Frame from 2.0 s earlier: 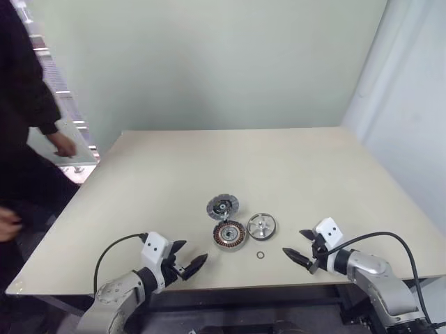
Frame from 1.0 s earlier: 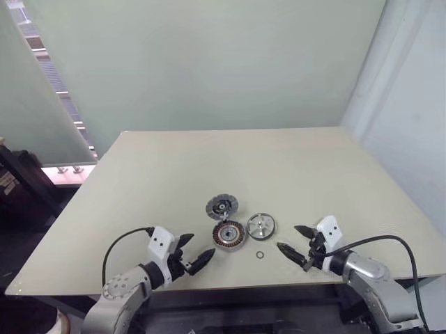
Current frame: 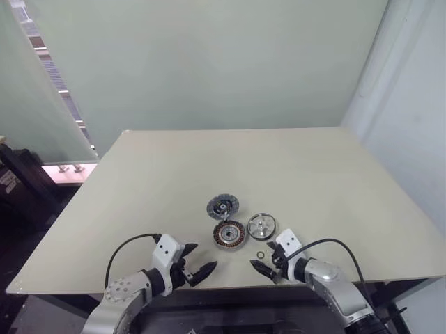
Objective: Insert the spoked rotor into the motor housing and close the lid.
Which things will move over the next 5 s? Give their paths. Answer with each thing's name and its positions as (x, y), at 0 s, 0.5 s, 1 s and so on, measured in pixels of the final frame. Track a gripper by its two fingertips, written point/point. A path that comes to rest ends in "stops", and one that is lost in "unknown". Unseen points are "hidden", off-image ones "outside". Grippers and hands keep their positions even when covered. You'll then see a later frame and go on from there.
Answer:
small metal ring: (260, 255) (261, 255) (248, 243) (231, 228) (225, 228) (223, 232) stops
left gripper: (198, 244)/(217, 261) (198, 244)/(217, 261) (194, 242)/(214, 258) (188, 239)/(209, 254) stops
right gripper: (250, 260)/(267, 243) (259, 255)/(263, 251) (246, 243)/(249, 240) (230, 228)/(233, 226) (223, 229)/(226, 226) (221, 233)/(224, 230) stops

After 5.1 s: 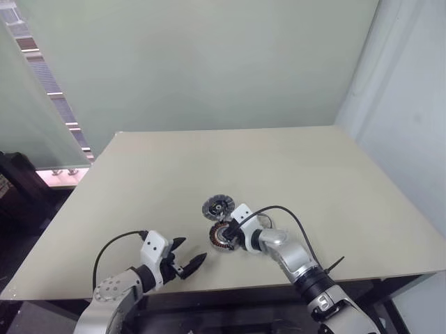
spoked rotor: (258, 227) (258, 227) (258, 227) (257, 227) (256, 226) (256, 226) (256, 226) (256, 226) (256, 223) (252, 218) (230, 225)
left gripper: (186, 238)/(207, 253) (185, 238)/(206, 253) (185, 238)/(206, 253) (185, 238)/(206, 253) (186, 238)/(207, 252) (188, 237)/(209, 252) (189, 237)/(210, 252) (192, 237)/(213, 252) (193, 239)/(213, 254) (195, 242)/(215, 258) (195, 244)/(215, 259)
right gripper: (222, 235)/(225, 232) (222, 235)/(225, 232) (220, 232)/(223, 228) (219, 231)/(223, 227) (231, 234)/(234, 228) (248, 229)/(251, 225) (266, 224)/(267, 222) (258, 227)/(258, 224) (260, 224)/(261, 222) (259, 222)/(260, 219) (237, 228)/(238, 226)

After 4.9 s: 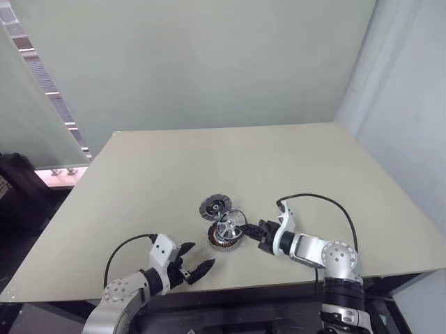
spoked rotor: (231, 225) (224, 225) (220, 228) (219, 230) (220, 231) (219, 232) (218, 232) (218, 232) (217, 232) (219, 229) (220, 225)
right gripper: (239, 228)/(240, 226) (231, 228)/(232, 225) (226, 232)/(227, 229) (226, 233)/(226, 231) (229, 232)/(230, 230) (227, 221)/(228, 218) (223, 232)/(224, 229) (224, 232)/(224, 226) (225, 232)/(226, 229) (227, 229)/(228, 226) (229, 225)/(230, 223)

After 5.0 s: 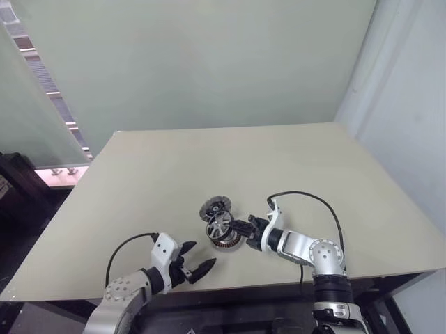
spoked rotor: (220, 225) (222, 228) (224, 229) (226, 234) (226, 234) (226, 234) (226, 234) (226, 234) (226, 234) (227, 235) (230, 236)
round gray motor lid: (215, 209) (215, 209) (215, 209) (215, 209) (215, 209) (215, 209) (215, 209) (215, 209) (215, 209) (221, 209) (230, 209)
right gripper: (229, 225)/(230, 223) (232, 227)/(232, 225) (233, 227)/(233, 224) (234, 219)/(234, 215) (229, 230)/(227, 219) (226, 235)/(229, 229) (224, 243)/(235, 223) (230, 253)/(236, 227) (236, 263)/(237, 231) (237, 257)/(238, 234) (236, 253)/(238, 235)

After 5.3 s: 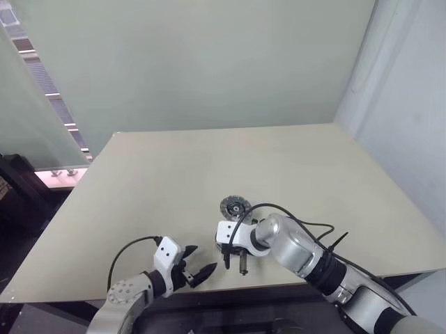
spoked rotor: (231, 237) (231, 237) (231, 237) (231, 237) (231, 237) (236, 232) (238, 243) (236, 247) stops
motor housing with copper coils: (232, 239) (232, 239) (232, 239) (232, 239) (232, 239) (237, 235) (238, 244) (237, 249) stops
round gray motor lid: (236, 209) (236, 209) (236, 209) (236, 209) (236, 209) (255, 214) (262, 226) (260, 230) (260, 231) (260, 231) (245, 238)
left gripper: (198, 246)/(217, 262) (201, 246)/(220, 262) (201, 246)/(221, 262) (202, 246)/(221, 262) (202, 246)/(221, 262) (201, 246)/(221, 262) (203, 245)/(223, 261) (204, 246)/(223, 262) (198, 247)/(215, 260) (201, 247)/(205, 250) (200, 245)/(202, 246)
right gripper: (236, 250)/(238, 236) (239, 249)/(242, 239) (239, 263)/(240, 233) (241, 267)/(240, 232) (240, 258)/(239, 230) (240, 250)/(241, 224) (237, 259)/(243, 233) (231, 267)/(242, 234) (226, 226)/(234, 202) (273, 211)/(278, 196) (250, 230)/(257, 215)

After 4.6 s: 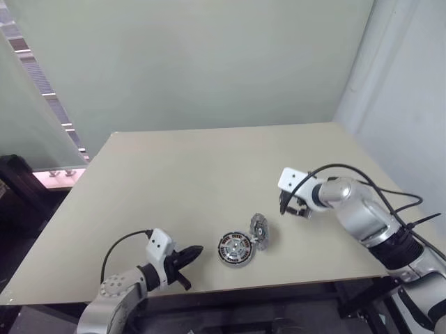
round gray motor lid: (260, 231) (241, 240) (237, 243) stops
right gripper: (285, 210)/(289, 196) (241, 235)/(249, 220) (232, 243)/(240, 226) (232, 247)/(239, 227) (231, 250)/(238, 228) (231, 251)/(238, 229) (231, 252)/(237, 232) (230, 252)/(236, 232) (229, 250)/(235, 230) stops

